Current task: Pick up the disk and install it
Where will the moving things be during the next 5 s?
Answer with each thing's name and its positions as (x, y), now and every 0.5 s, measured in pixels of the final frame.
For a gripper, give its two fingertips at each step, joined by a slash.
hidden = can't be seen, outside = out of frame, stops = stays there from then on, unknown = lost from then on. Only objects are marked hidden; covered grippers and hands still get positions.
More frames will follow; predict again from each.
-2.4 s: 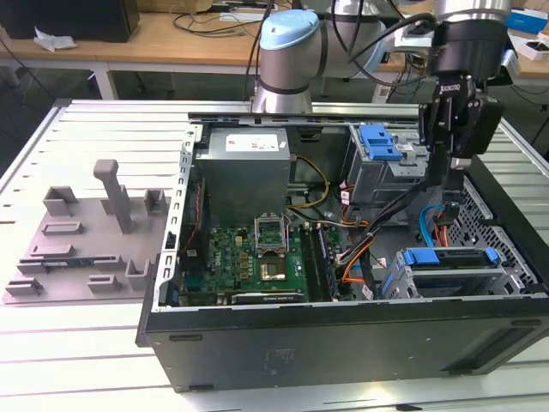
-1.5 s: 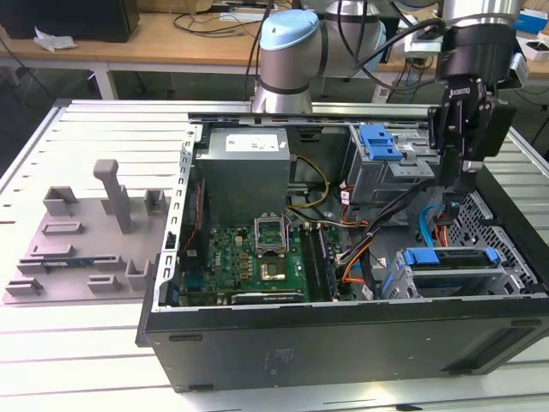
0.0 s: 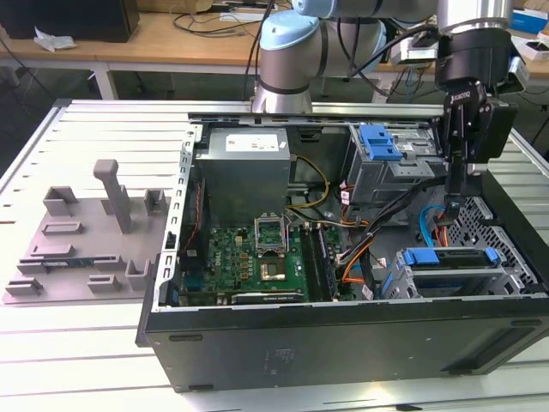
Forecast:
gripper: (456, 192)/(469, 195) (452, 193)/(464, 196) (447, 195)/(458, 198) (446, 189)/(457, 190) (448, 191)/(458, 192) (447, 192)/(458, 193) (447, 193)/(457, 194) stops

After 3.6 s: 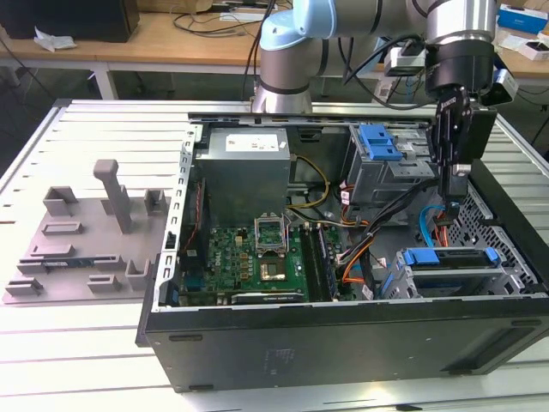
gripper: (448, 195)/(455, 195) (447, 196)/(454, 196) (447, 196)/(454, 197) (447, 196)/(454, 197) (449, 197)/(452, 197) (451, 197)/(454, 197) (457, 202)/(459, 202) stops

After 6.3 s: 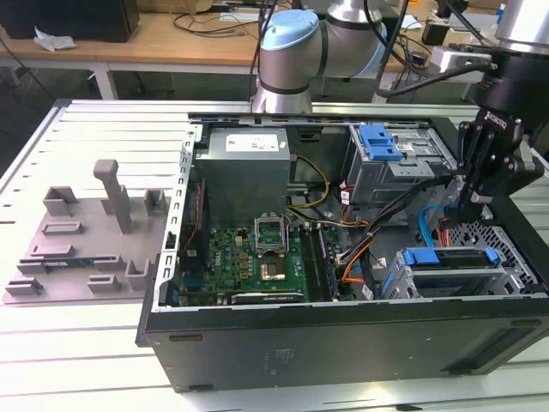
black power connector with colored wires: (449, 223) (452, 224) (459, 225) (465, 226) (467, 227) (469, 229) (471, 231) stops
gripper: (464, 213)/(466, 216) (466, 215)/(469, 219) (469, 219)/(471, 223) (470, 223)/(472, 226) (471, 223)/(473, 227) (473, 226)/(476, 230) (475, 229)/(478, 233) stops

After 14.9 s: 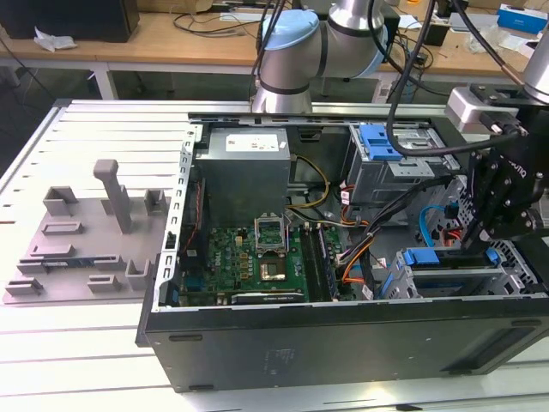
gripper: (470, 242)/(472, 246) (469, 243)/(471, 248) (468, 245)/(470, 250) (468, 241)/(473, 250) (476, 220)/(485, 233) (477, 219)/(485, 232) (476, 217)/(484, 230) (469, 204)/(477, 214) (461, 196)/(469, 205) (462, 200)/(471, 209) (451, 201)/(460, 209)

